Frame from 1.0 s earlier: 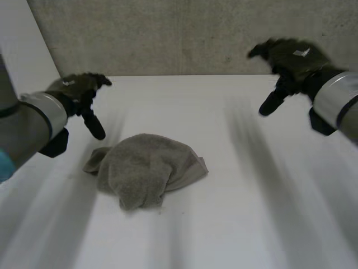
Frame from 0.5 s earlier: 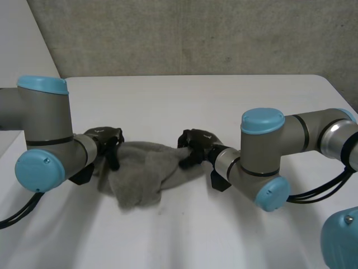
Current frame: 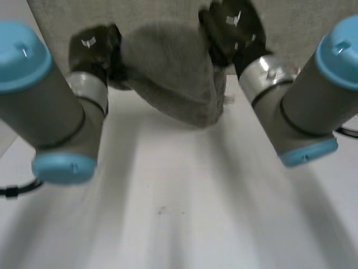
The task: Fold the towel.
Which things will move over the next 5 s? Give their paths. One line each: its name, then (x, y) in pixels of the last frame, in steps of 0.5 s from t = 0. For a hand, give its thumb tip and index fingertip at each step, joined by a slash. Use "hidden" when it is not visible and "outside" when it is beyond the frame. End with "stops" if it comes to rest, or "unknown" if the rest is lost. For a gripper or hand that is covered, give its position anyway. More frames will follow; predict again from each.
gray towel: (173, 74) (185, 166) (185, 168) (189, 156) (188, 120) (189, 106) (195, 135) (199, 152) stops
left robot hand: (120, 77)/(120, 44) (133, 198)/(143, 143) (147, 189)/(160, 147) (147, 153)/(157, 127) (125, 90)/(130, 73) (115, 112)/(119, 89) (119, 134)/(121, 96) (136, 152)/(139, 110) (171, 164)/(177, 138) (177, 162)/(185, 141) (176, 158)/(184, 138)
right robot hand: (216, 62)/(204, 28) (247, 173)/(232, 154) (254, 185)/(241, 169) (260, 155)/(248, 138) (265, 104)/(256, 86) (264, 120)/(254, 104) (257, 163)/(244, 147) (252, 190)/(239, 174) (251, 193)/(238, 179) (250, 196)/(237, 182) (250, 198)/(237, 184)

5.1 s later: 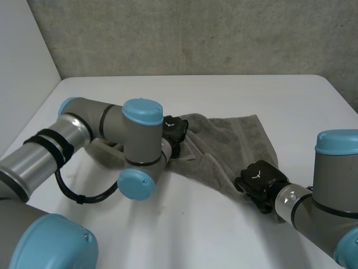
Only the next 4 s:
gray towel: (199, 155) (199, 155) (193, 145) (189, 163) (189, 90) (196, 109) (197, 148) (195, 146) (195, 145)
left robot hand: (175, 157)/(183, 137) (178, 154)/(185, 139) (126, 127)/(134, 110) (83, 197)/(95, 178) (80, 77)/(88, 62) (84, 120)/(95, 104) (91, 184)/(103, 162) (96, 191)/(107, 158) (98, 196)/(110, 155)
right robot hand: (250, 198)/(237, 184) (249, 199)/(237, 187) (284, 160)/(268, 143) (285, 178)/(268, 165) (283, 81)/(271, 61) (267, 135)/(254, 117) (265, 184)/(251, 169) (280, 175)/(266, 156) (289, 169)/(275, 149)

